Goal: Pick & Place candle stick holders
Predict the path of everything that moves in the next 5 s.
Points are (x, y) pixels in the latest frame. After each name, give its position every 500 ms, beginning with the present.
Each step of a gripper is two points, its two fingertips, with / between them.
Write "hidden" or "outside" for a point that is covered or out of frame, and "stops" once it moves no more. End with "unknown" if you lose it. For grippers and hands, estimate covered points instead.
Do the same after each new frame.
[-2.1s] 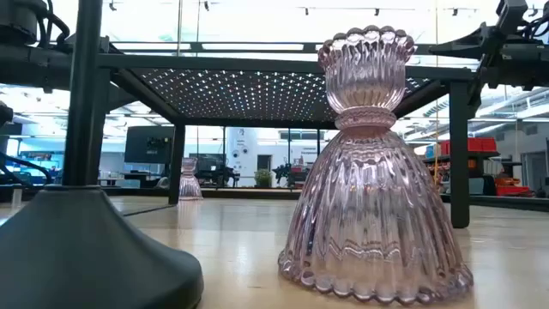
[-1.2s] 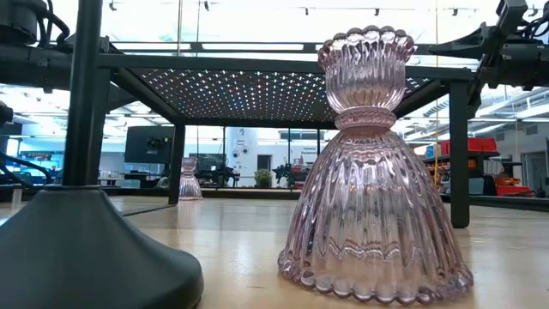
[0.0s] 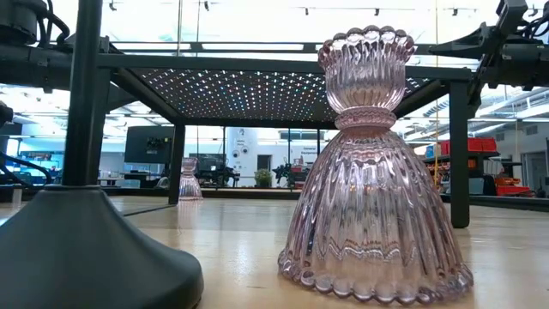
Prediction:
robot's right gripper: (424, 53)/(420, 72) (428, 40)/(422, 61) (425, 41)/(429, 54) (419, 64)/(435, 69) (411, 107)/(428, 109) (409, 133)/(425, 135) (406, 144)/(425, 149) (401, 156)/(422, 159) (393, 163)/(415, 166) (386, 171)/(408, 173) (384, 176)/(406, 177)

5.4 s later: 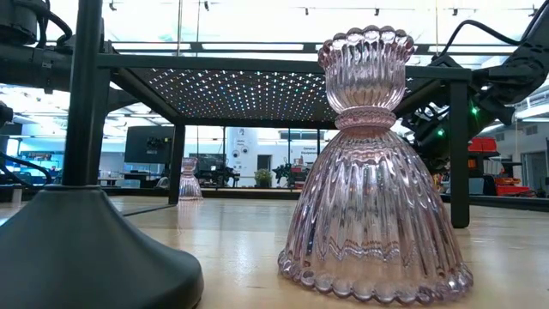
pale green ribbed glass candle holder: hidden hidden hidden hidden hidden hidden (380, 49) (364, 35) (347, 21) (327, 13) (305, 14)
robot's left gripper: (152, 95)/(157, 74) (152, 95)/(157, 74) (152, 95)/(157, 74) (152, 95)/(157, 74) (152, 95)/(157, 74) (152, 95)/(157, 74) (154, 80)/(155, 57) (155, 84)/(157, 61) stops
robot's right gripper: (388, 177)/(401, 177) (390, 176)/(397, 177) (389, 177)/(396, 177) (375, 157)/(381, 158) (369, 101)/(375, 103) (362, 58)/(366, 63) (363, 43)/(366, 50) (354, 19)/(356, 28) outside/(345, 7) outside outside

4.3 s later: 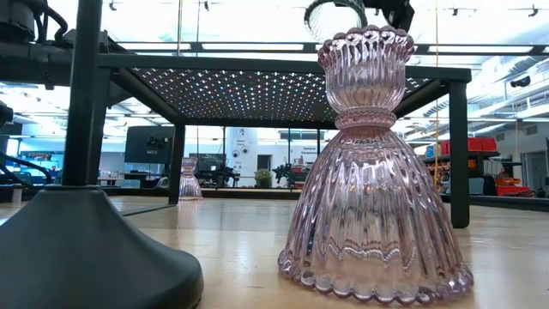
pale green ribbed glass candle holder: (336, 13) (314, 14) (292, 14) (286, 23) (286, 27) (286, 27) (286, 28) (289, 33) stops
robot's right gripper: outside outside outside (276, 7)/(279, 19) (276, 12)/(280, 24) (275, 14)/(280, 27) (274, 12)/(281, 29) (275, 13)/(281, 31) (272, 5)/(283, 35) outside/(286, 33) outside/(306, 16)

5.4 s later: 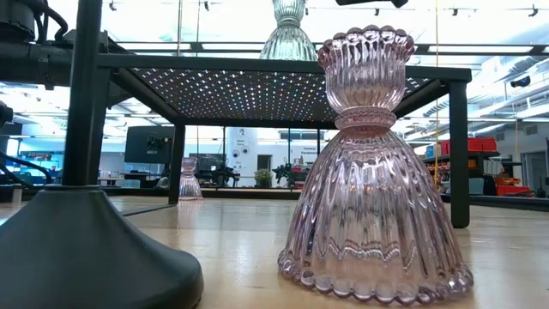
pink ribbed glass candle holder: (375, 165) (375, 165) (375, 165) (375, 165) (375, 165) (375, 165) (375, 165) (375, 161) (377, 141) (391, 112) (399, 66)
robot's right gripper: outside/(339, 1) outside outside/(382, 27) outside/(381, 89) (358, 12)/(350, 127) (328, 25)/(334, 129) (318, 65)/(330, 150) (322, 88)/(330, 143) (324, 102)/(328, 131) (330, 76)/(332, 111) outside/(344, 42)

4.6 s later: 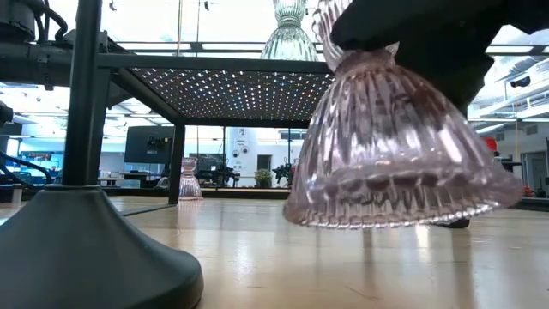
pink ribbed glass candle holder: (395, 105) (401, 57) (407, 9) (389, 15) (371, 22) (380, 22) (378, 22) (376, 26) (375, 28) (374, 33) (373, 35)
robot's right gripper: (329, 54)/(330, 93) outside/(343, 20) outside outside outside/(349, 11) outside/(361, 6) outside/(360, 12) outside/(357, 13) (355, 15)/(356, 27) (355, 29)/(357, 40) (354, 26)/(356, 39)

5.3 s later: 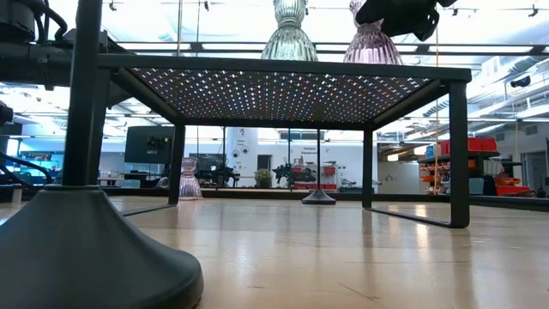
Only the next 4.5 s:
robot's left gripper: (155, 86)/(157, 64) (155, 86)/(157, 64) (155, 86)/(157, 64) (151, 37)/(140, 11) (148, 36)/(131, 8) (143, 2)/outside outside outside outside outside
robot's right gripper: (354, 24)/(356, 40) (351, 20)/(354, 40) (350, 16)/(353, 41) (351, 16)/(353, 40) (351, 16)/(353, 40) (351, 16)/(353, 40) (354, 16)/(354, 41) (354, 16)/(353, 40) (352, 15)/(353, 39) (351, 11)/(351, 37)

